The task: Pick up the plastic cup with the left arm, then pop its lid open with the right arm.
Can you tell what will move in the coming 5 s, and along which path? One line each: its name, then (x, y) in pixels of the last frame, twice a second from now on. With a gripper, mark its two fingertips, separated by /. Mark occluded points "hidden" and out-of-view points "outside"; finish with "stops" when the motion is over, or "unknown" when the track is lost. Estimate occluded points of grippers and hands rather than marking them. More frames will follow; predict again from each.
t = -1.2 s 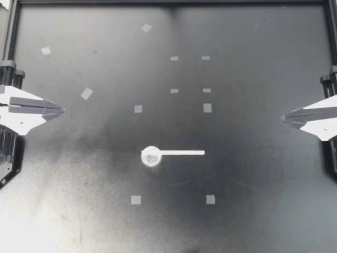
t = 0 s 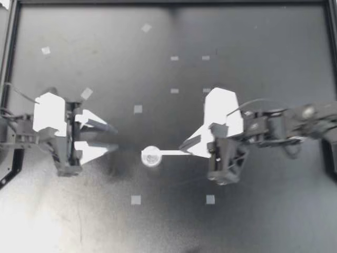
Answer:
clear plastic cup: (152, 157) (152, 157) (152, 157) (151, 157) (150, 157) (152, 160) (153, 161) (153, 138) (152, 120) (150, 118) (149, 123)
clear round plastic lid: (151, 156) (151, 156) (151, 156) (151, 156) (150, 156) (157, 160) (158, 162) (157, 138) (153, 119) (150, 117) (137, 111)
robot's left gripper: (112, 129)/(112, 151) (131, 137)/(132, 165) (138, 146)/(137, 174) (142, 146)/(142, 174) (146, 147)/(146, 174) (148, 148)/(147, 175) (148, 154)/(148, 171) (154, 149)/(154, 161) (141, 109)/(143, 122) (147, 116)/(148, 129) (147, 120)/(148, 133)
robot's right gripper: (186, 146)/(186, 146) (170, 144)/(170, 144) (163, 146)/(163, 146) (159, 153)/(159, 153) (161, 157)/(161, 157) (164, 158)/(164, 158) (167, 158)/(167, 158) (183, 150)/(184, 147) (189, 119)/(182, 120) (174, 121)/(167, 120) (178, 117)/(168, 116)

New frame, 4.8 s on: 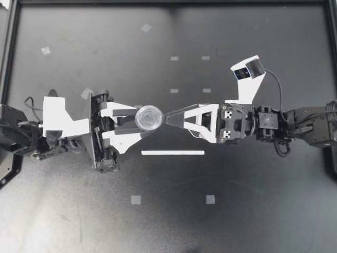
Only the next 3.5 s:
clear plastic cup: (148, 119) (150, 128) stops
clear round plastic lid: (149, 118) (120, 102) (144, 132) (155, 144) stops
robot's left gripper: (147, 117)/(148, 130) (148, 126)/(149, 139) stops
robot's right gripper: (177, 118)/(167, 117) (189, 118)/(171, 108) (197, 157)/(186, 116) stops

